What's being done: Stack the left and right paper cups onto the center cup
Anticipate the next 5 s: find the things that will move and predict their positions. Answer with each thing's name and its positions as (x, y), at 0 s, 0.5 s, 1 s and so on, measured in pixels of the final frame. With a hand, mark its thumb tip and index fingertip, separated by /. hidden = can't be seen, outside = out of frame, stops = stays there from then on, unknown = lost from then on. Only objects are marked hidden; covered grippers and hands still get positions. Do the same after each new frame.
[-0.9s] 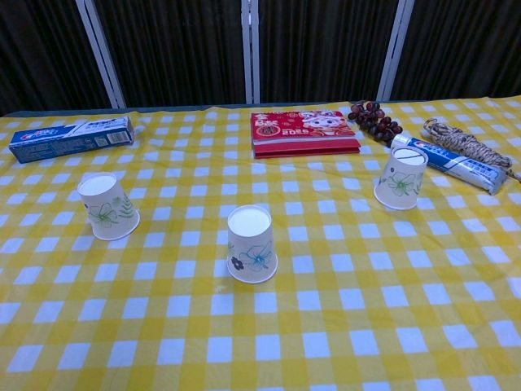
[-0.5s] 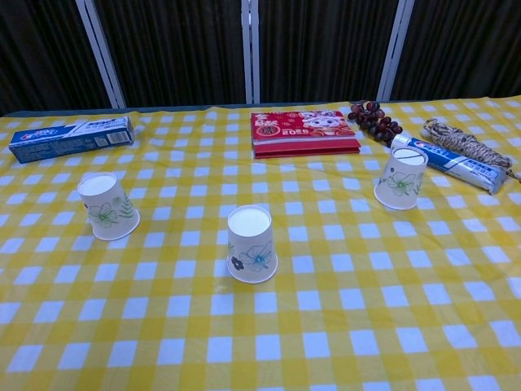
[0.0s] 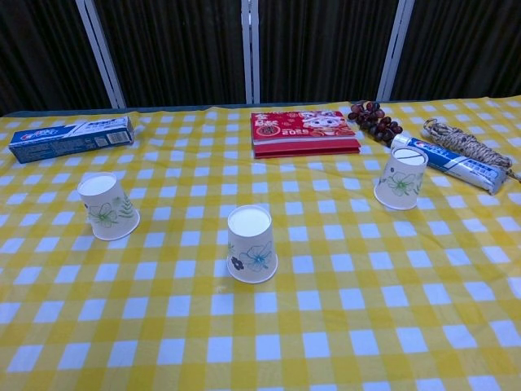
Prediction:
white paper cup with green flowers: (108, 206) (108, 206) (108, 206) (108, 206) (107, 205) (128, 178) (197, 129) (233, 156) (243, 189) (251, 231) (252, 241)
left hand: outside (0, 143)/(34, 94) (54, 183)/(94, 134) (84, 213)/(123, 170) (88, 209)/(115, 176) (107, 180)/(131, 146) (171, 132)/(202, 88) (206, 158)/(240, 113) (218, 190)/(250, 150) (215, 216)/(266, 152) (177, 186)/(230, 101)

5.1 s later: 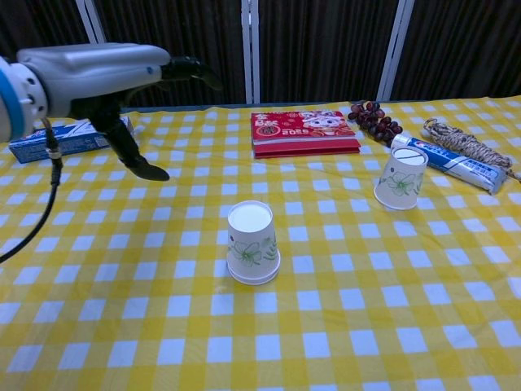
floral paper cup with black-marked base: (401, 178) (401, 178) (401, 178) (401, 178) (401, 180) (383, 170) (333, 153) (275, 149) (252, 191) (260, 188) (256, 210)
right hand: outside outside (445, 160)/(414, 109) (416, 169)/(393, 134) (419, 176)/(401, 146) (402, 167)/(387, 138) (356, 148)/(337, 113) (302, 143)/(276, 101) (278, 187)/(252, 144) (284, 184)/(257, 143) (285, 202)/(250, 155)

